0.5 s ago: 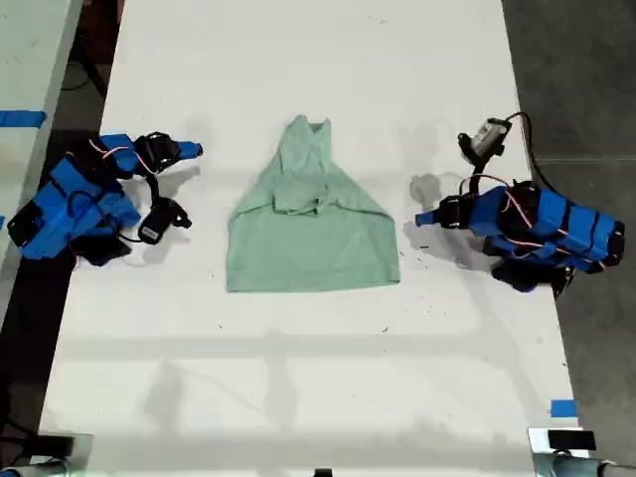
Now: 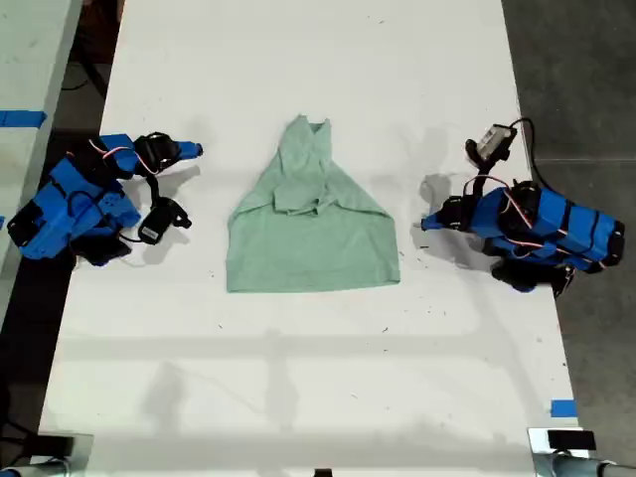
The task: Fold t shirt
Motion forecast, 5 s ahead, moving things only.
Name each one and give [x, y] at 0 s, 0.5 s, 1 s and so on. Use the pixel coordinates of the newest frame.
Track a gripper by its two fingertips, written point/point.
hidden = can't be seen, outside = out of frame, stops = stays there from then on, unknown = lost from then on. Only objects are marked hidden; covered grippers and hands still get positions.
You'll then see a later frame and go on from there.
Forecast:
robot's right gripper: [422, 224]/[422, 224] [419, 232]/[433, 234] [407, 241]/[427, 240] [403, 239]/[404, 239] [388, 221]/[389, 221] [329, 236]/[334, 235] [366, 207]/[375, 206] [414, 230]/[415, 230] [422, 225]/[423, 225] [427, 225]/[428, 225] [426, 224]/[429, 225]

